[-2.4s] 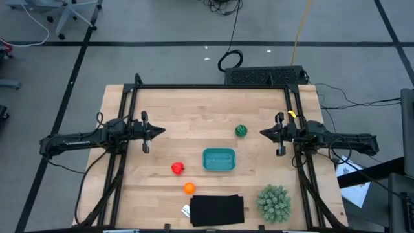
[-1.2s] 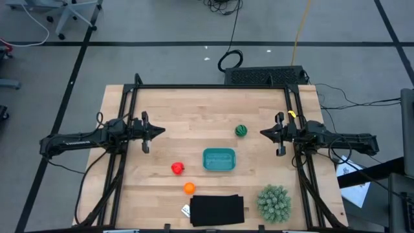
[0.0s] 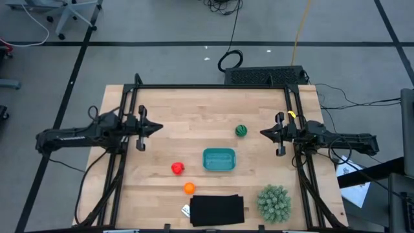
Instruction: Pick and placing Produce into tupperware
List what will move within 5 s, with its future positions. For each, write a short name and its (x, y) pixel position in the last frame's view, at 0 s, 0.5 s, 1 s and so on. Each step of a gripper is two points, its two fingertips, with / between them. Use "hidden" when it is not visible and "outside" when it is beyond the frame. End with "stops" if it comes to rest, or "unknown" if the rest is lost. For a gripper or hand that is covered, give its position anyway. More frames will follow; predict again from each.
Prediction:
robot's left gripper: (164, 126)/(164, 127) (170, 123)/(170, 124) (176, 129)/(176, 130) (178, 133)/(177, 134) (181, 137)/(181, 138) (181, 145)/(181, 146) (181, 150)/(180, 151) (181, 149)/(180, 153) (182, 147)/(177, 158) (181, 153)/(175, 165) (184, 159)/(177, 170)

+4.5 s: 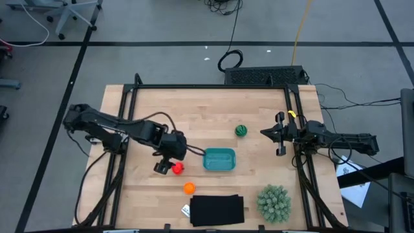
robot's left gripper: (181, 153)/(175, 165) (184, 159)/(177, 170) (182, 160)/(175, 172) (184, 160)/(177, 173) (185, 160)/(176, 176) (183, 159)/(174, 174) (185, 161)/(176, 175) stops

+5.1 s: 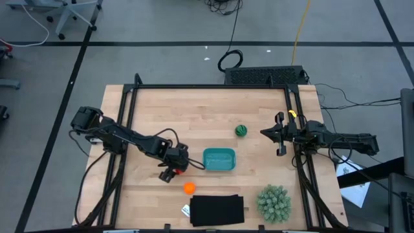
red toy fruit: (179, 168) (181, 159) (184, 148) (185, 137) (187, 132) (193, 133) (203, 137) (211, 138) (219, 139) (219, 148) (217, 153)
robot's left gripper: (186, 162)/(179, 173) (187, 152)/(182, 164) (188, 140)/(184, 153) (189, 129)/(185, 143) (190, 124)/(187, 137) (197, 126)/(194, 140) (208, 131)/(204, 145) (214, 132)/(210, 145) (227, 133)/(223, 147) (219, 140)/(219, 153) (217, 141)/(219, 154)

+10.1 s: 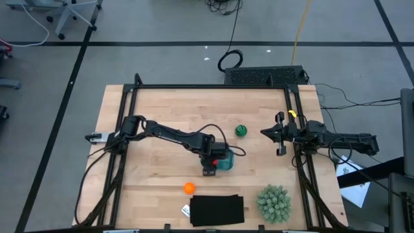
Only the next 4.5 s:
robot's left gripper: (213, 153)/(213, 167) (214, 152)/(213, 166) (216, 152)/(214, 167) (214, 147)/(213, 156) (214, 150)/(214, 151) (219, 143)/(219, 143) (210, 136)/(210, 136) (202, 139)/(202, 139) (181, 127)/(181, 127) (173, 125)/(173, 125)

